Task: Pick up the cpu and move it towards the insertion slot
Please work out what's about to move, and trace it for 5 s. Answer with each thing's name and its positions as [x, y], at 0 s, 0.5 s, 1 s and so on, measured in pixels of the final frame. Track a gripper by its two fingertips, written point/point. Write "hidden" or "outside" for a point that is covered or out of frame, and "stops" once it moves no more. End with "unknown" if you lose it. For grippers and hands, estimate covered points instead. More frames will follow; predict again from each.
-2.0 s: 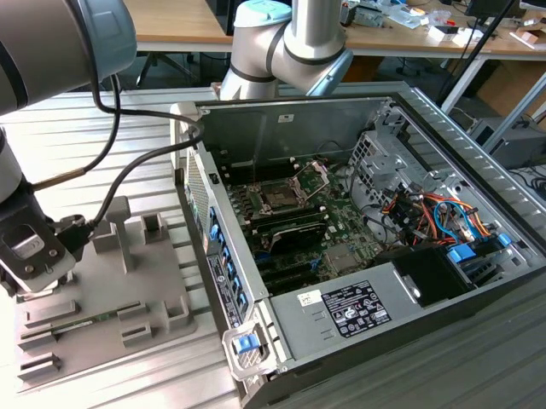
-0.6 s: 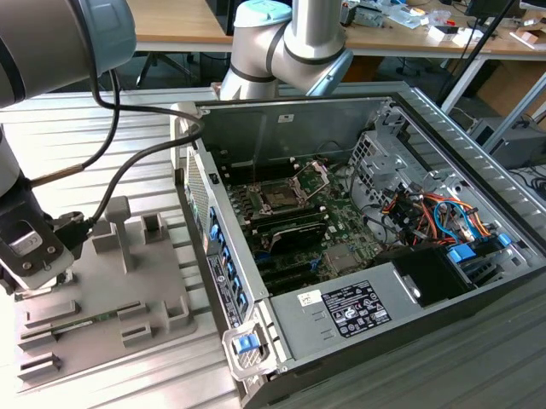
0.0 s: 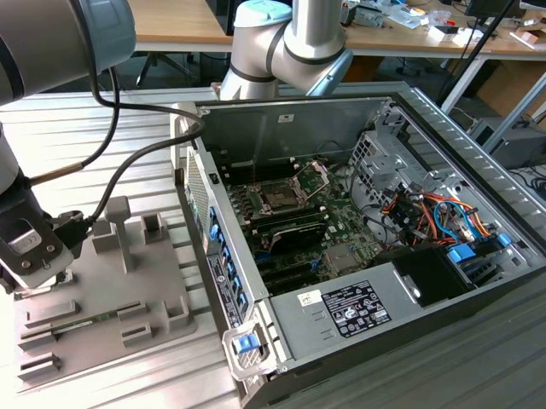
silver square CPU: [36, 284] [36, 283] [36, 282] [35, 281] [34, 280] [33, 278] [32, 277] [31, 275] [30, 274] stops
gripper: [60, 277]/[18, 288] [60, 276]/[17, 287] [60, 276]/[17, 287] [59, 275]/[16, 286] [59, 274]/[16, 285] [58, 273]/[15, 284] [57, 272]/[14, 283] [56, 271]/[12, 282] [56, 270]/[12, 280] stops

